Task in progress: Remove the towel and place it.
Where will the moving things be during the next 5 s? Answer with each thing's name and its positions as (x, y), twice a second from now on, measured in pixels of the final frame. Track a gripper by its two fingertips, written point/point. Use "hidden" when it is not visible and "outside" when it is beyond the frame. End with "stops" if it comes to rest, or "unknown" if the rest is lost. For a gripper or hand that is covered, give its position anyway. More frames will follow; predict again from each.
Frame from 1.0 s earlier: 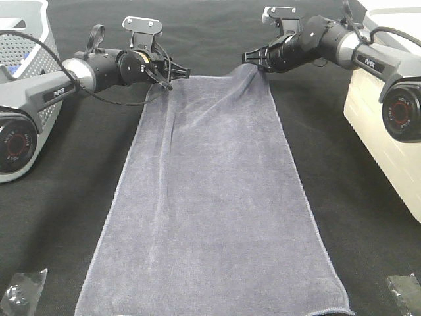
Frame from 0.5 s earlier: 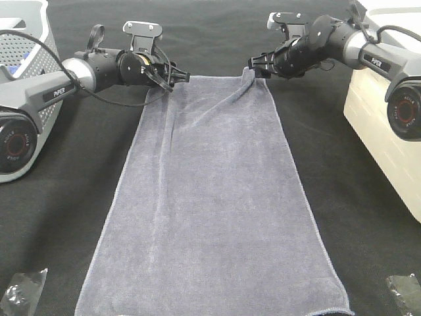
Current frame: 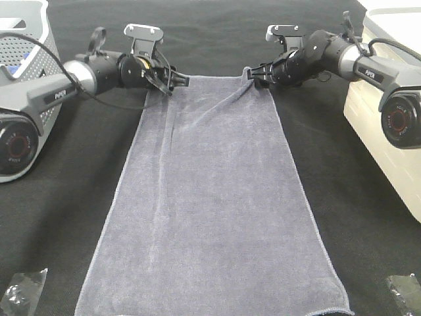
left gripper: (168, 89)/(172, 86) (168, 99)/(172, 96) (162, 99)/(166, 96) (161, 98)/(165, 95) (159, 97)/(163, 94) (156, 89)/(162, 87) (147, 54)/(159, 53) outside outside outside outside
right gripper: (253, 80)/(257, 83) (257, 81)/(261, 84) (267, 80)/(271, 83) (268, 80)/(272, 83) (268, 80)/(273, 84) (265, 65)/(281, 68) (267, 44)/(292, 46) outside outside outside outside

